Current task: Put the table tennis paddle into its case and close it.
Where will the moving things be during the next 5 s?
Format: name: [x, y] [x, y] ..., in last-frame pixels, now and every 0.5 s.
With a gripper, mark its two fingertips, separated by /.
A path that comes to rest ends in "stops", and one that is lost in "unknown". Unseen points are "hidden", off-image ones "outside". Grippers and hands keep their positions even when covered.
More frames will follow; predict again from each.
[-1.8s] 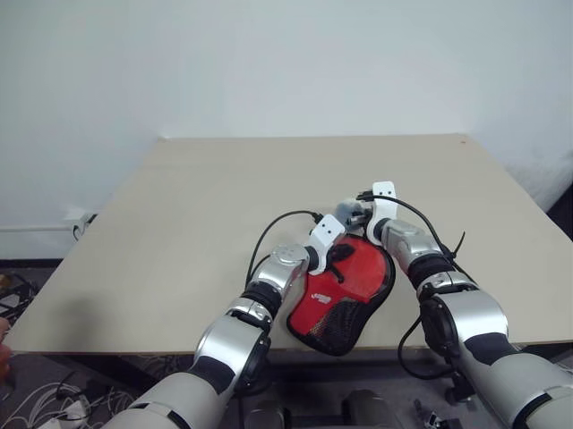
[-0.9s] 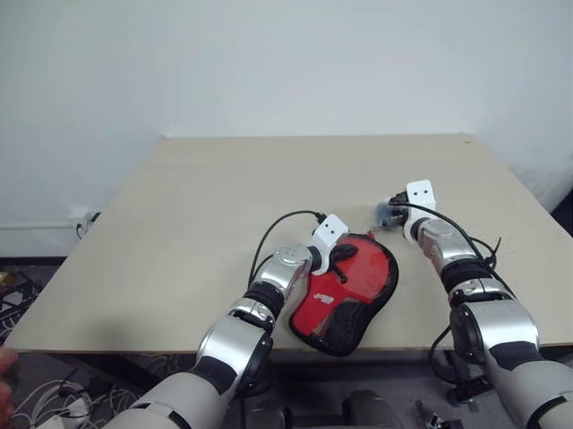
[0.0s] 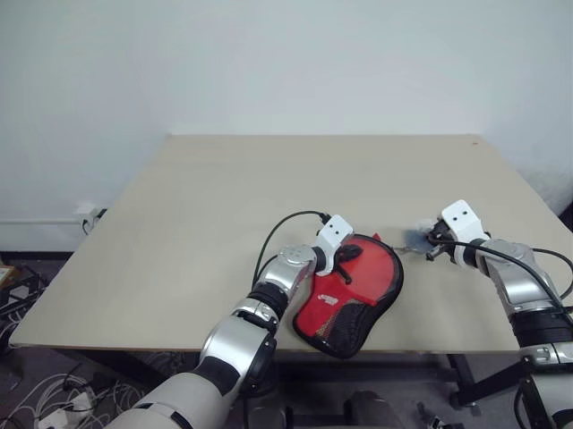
red and black paddle case: [350, 294] [353, 296] [355, 297] [355, 297] [355, 298] stops
blue and white plush zipper charm: [423, 238] [431, 254] [438, 268] [435, 288] [431, 304] [423, 316] [414, 330] [411, 345] [411, 358] [409, 353] [409, 339]
right gripper: [424, 239]/[428, 231] [434, 259]/[437, 251] [441, 276]/[445, 269] [440, 300]/[444, 290] [437, 318]/[441, 307] [430, 332]/[435, 319] [424, 350]/[428, 334] [425, 364]/[426, 348] [426, 380]/[426, 362] [419, 378]/[423, 353] [411, 366]/[420, 332]

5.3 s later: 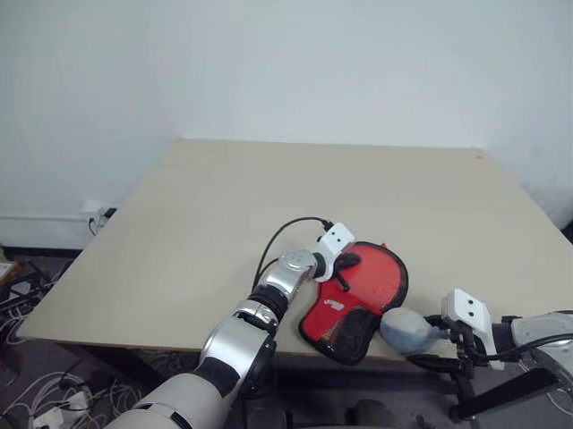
red and black paddle case: [355, 301] [356, 301] [357, 300] [356, 301] [355, 300] [362, 297] [377, 286] [384, 278] [389, 271] stops
blue and white plush zipper charm: [408, 331] [423, 340] [421, 337] [419, 338] [418, 339] [417, 339] [426, 331] [430, 322] [431, 314] stops
left gripper: [362, 260]/[359, 257] [363, 259]/[361, 257] [363, 256]/[360, 254] [358, 251]/[355, 249] [355, 247]/[352, 245] [355, 246]/[352, 243] [357, 246]/[354, 244] [356, 248]/[354, 246] [355, 250]/[353, 248] [363, 247]/[360, 245] [372, 244]/[369, 241]
right gripper: [406, 358]/[419, 319] [403, 329]/[414, 290] [395, 283]/[416, 261] [390, 271]/[414, 262] [398, 267]/[406, 262] [406, 261]/[409, 257] [416, 248]/[419, 244] [422, 247]/[428, 241] [426, 248]/[438, 240] [422, 247]/[441, 234] [422, 245]/[444, 232]

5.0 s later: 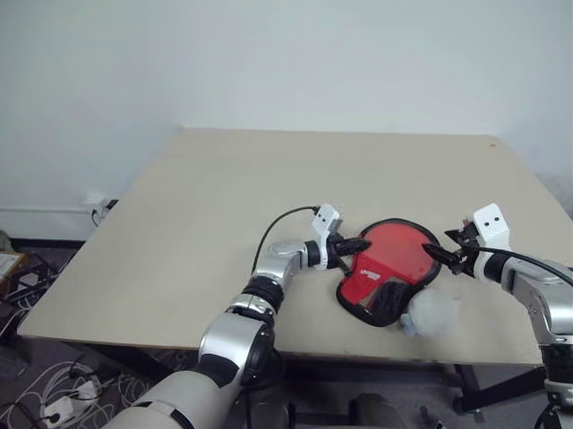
blue and white plush zipper charm: [431, 313] [431, 313] [430, 311] [431, 309] [432, 307] [431, 313] [425, 323] [415, 342] [403, 353] [406, 359] [400, 368]
left gripper: [372, 244]/[369, 241] [380, 267]/[377, 264] [376, 271]/[374, 268] stops
right gripper: [422, 245]/[444, 232] [424, 262]/[444, 244] [428, 292]/[447, 263] [426, 308]/[444, 278] [422, 321]/[441, 290] [425, 320]/[440, 301] [422, 328]/[432, 314] [413, 349]/[423, 330] [404, 360]/[413, 339] [405, 373]/[411, 339] [406, 366]/[410, 325]

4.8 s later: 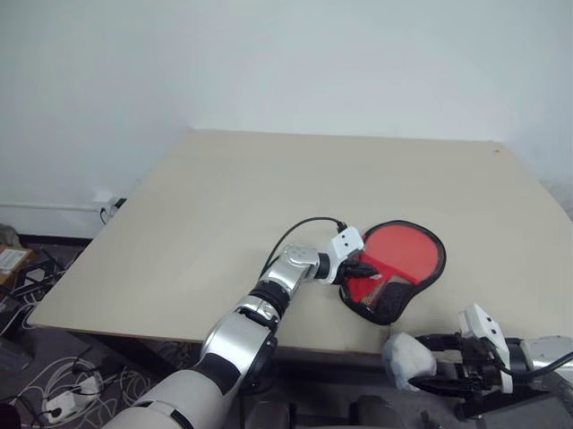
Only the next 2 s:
blue and white plush zipper charm: [409, 362] [385, 376] stops
left gripper: [379, 273]/[377, 270] [378, 271]/[376, 268] [327, 213]/[324, 210] [279, 210]/[275, 208] [266, 211]/[262, 209]
right gripper: [407, 381]/[411, 339] [404, 345]/[407, 304] [421, 253]/[446, 230] [426, 240]/[458, 232] [413, 240]/[442, 233]

